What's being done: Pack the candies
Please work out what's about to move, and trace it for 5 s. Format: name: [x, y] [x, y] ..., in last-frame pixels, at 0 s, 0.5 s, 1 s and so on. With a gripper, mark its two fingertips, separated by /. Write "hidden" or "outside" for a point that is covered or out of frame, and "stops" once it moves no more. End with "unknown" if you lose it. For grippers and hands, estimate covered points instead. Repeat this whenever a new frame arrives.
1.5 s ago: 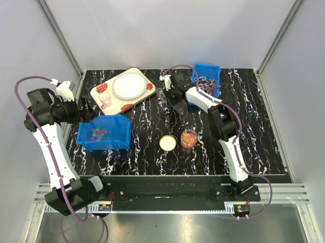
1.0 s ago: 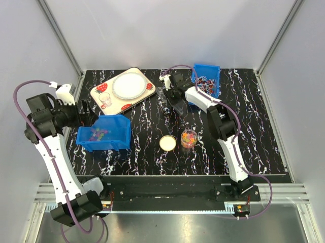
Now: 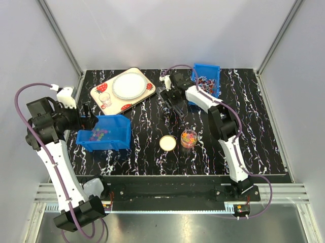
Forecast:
gold jar lid: [168, 143] [168, 143] [168, 143] [168, 143] [168, 143] hidden hidden hidden [167, 141] [171, 137] [175, 135]
robot's left gripper: [79, 117]/[98, 119] [96, 114]/[112, 121] [126, 113]/[137, 127] [150, 130]/[151, 148] [163, 142]/[159, 157] [165, 145]/[163, 157] [167, 147]/[166, 152] [168, 150]/[168, 150] [162, 149]/[162, 149] [165, 143]/[165, 143] [170, 140]/[170, 140]
robot's right gripper: [168, 107]/[176, 102] [168, 88]/[181, 79] [190, 104]/[202, 89] [195, 124]/[205, 107] [196, 120]/[207, 103] [203, 108]/[218, 94] [203, 107]/[219, 93] [204, 107]/[219, 93] [202, 110]/[214, 93] [191, 135]/[190, 115] [184, 139]/[182, 122]

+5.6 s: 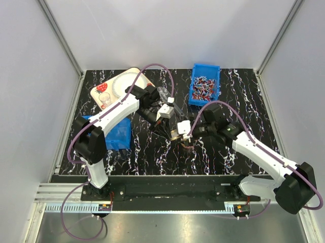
gold jar lid: [176, 134] [176, 135] [176, 135] [177, 131] [180, 126] [179, 129] [179, 130] [180, 130] [180, 130] [182, 130] [184, 128]
robot's left gripper: [171, 140]/[171, 140] [171, 139]/[171, 139] [173, 131]/[168, 140] [164, 125]/[161, 140] [165, 115]/[167, 132] [171, 118]/[172, 133] [176, 127]/[176, 139] [177, 130]/[177, 135] [178, 133]/[178, 134] [178, 133]/[178, 134] [181, 131]/[181, 132]
robot's right gripper: [178, 141]/[176, 127] [176, 137]/[176, 132] [178, 138]/[178, 137] [178, 134]/[178, 132] [182, 127]/[182, 126] [181, 132]/[180, 131] [181, 132]/[181, 131] [181, 132]/[181, 131] [181, 132]/[181, 130] [182, 134]/[185, 119] [188, 127]/[193, 109]

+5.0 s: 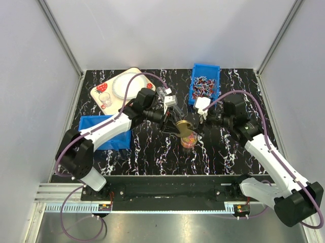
gold jar lid: [184, 129] [184, 124] [184, 122] [184, 122] [184, 122] [185, 125] [185, 131] [186, 136] [186, 135] [187, 134] [188, 133]
robot's left gripper: [181, 132]/[181, 133] [181, 127]/[181, 128] [182, 126]/[182, 127] [182, 126]/[182, 126] [182, 125]/[183, 127] [173, 119]/[175, 125] [159, 117]/[163, 127] [158, 118]/[163, 129] stops
robot's right gripper: [188, 126]/[194, 109] [184, 132]/[188, 114] [183, 133]/[186, 115] [183, 131]/[186, 114] [183, 130]/[185, 115] [184, 132]/[187, 117] [188, 138]/[191, 124] [187, 144]/[189, 132] [187, 144]/[189, 131] [188, 143]/[191, 131] [188, 140]/[191, 128]

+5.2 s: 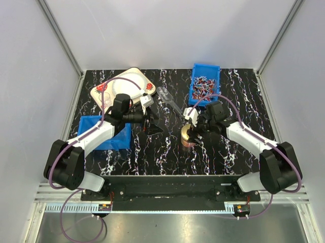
robot's left gripper: [159, 119]/[164, 130] [159, 119]/[164, 130] [159, 119]/[164, 130] [160, 119]/[164, 130] [160, 119]/[164, 131] [160, 119]/[164, 131] [160, 120]/[164, 131] [160, 120]/[165, 131] [163, 124]/[167, 136] [165, 127]/[168, 138] [166, 128]/[169, 139]
robot's right gripper: [188, 139]/[192, 127] [189, 142]/[193, 130] [189, 143]/[193, 130] [189, 141]/[193, 127] [191, 133]/[198, 121] [195, 133]/[202, 121] [197, 134]/[203, 122] [197, 137]/[204, 125] [198, 134]/[205, 121] stops

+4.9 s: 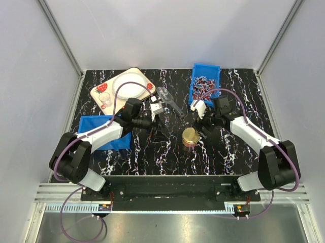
robot's left gripper: [166, 128]/[169, 139] [167, 129]/[170, 141] [174, 133]/[177, 147] [178, 136]/[182, 150] [184, 136]/[189, 151] [186, 133]/[191, 148] stops
robot's right gripper: [196, 133]/[203, 121] [197, 132]/[204, 119] [197, 131]/[204, 118] [198, 131]/[205, 118] [198, 135]/[205, 122] [198, 138]/[205, 126] [197, 137]/[204, 126] [197, 135]/[205, 124] [194, 126]/[198, 119] [192, 129]/[193, 127] [193, 130]/[194, 128]

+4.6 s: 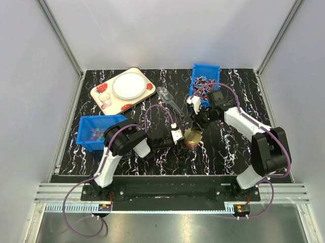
robot's right gripper: [192, 129]/[193, 127] [193, 130]/[194, 129] [196, 131]/[197, 130] [199, 131]/[199, 131] [201, 137]/[203, 134] [198, 133]/[200, 129] [192, 138]/[194, 134] [193, 139]/[194, 135] [194, 140]/[195, 137] [194, 139]/[195, 135] [192, 129]/[194, 125]

